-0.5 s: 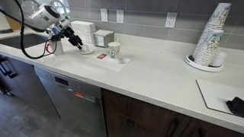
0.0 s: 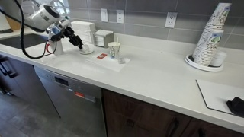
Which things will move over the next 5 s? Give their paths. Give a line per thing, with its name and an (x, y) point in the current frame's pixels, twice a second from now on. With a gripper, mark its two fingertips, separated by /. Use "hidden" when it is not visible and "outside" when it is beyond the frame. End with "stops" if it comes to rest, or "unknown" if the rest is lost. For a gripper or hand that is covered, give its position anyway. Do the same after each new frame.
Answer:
small white teacup: (85, 48) (85, 48) (85, 48) (85, 48) (85, 48) (85, 48) (86, 45) (85, 43) (84, 43) (84, 44) (85, 45)
gripper: (82, 48)/(84, 47) (83, 48)/(84, 47) (82, 48)/(84, 47) (83, 48)/(83, 47) (83, 48)/(83, 47) (83, 48)/(83, 47) (83, 46)/(84, 45) (83, 42)/(84, 42) (83, 42)/(83, 41) (83, 43)/(83, 42) (84, 45)/(85, 44)

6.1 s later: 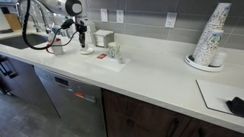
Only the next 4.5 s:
gripper: (84, 47)/(84, 47) (84, 47)/(84, 47) (84, 48)/(84, 48) (84, 49)/(84, 49) (85, 49)/(85, 49) (85, 49)/(85, 49) (85, 50)/(85, 48) (84, 47)/(85, 42) (82, 39)/(79, 35) (77, 31)/(69, 29)

